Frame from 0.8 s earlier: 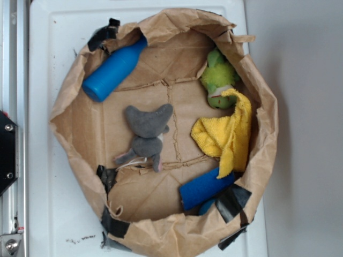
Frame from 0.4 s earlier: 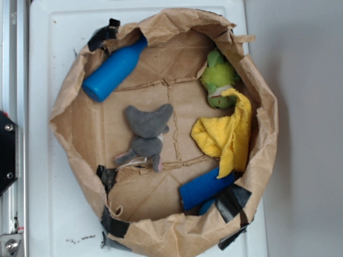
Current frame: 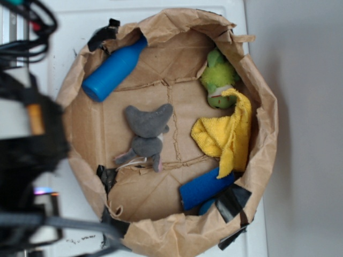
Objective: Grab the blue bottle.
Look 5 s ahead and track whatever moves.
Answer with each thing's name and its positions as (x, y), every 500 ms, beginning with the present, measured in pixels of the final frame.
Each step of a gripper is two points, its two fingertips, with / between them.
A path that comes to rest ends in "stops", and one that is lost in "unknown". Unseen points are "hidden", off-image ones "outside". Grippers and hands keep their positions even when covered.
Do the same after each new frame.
blue bottle: (113, 71) hidden (113, 71) (113, 71) (113, 71) hidden (116, 74) (118, 79) (119, 78) (120, 77) (123, 77)
gray plush elephant: (146, 134) hidden (146, 134) (146, 134) (146, 134) (146, 134) (140, 129) (130, 127) (125, 129) stops
robot's right gripper: (48, 115)/(61, 203) (126, 93)/(172, 150) (114, 71)/(165, 115) (114, 71)/(165, 115) (131, 88)/(173, 125) (145, 94)/(183, 126) (136, 68)/(170, 102) (109, 55)/(141, 92) (100, 60)/(131, 96) (101, 61)/(133, 96) (109, 71)/(133, 98)

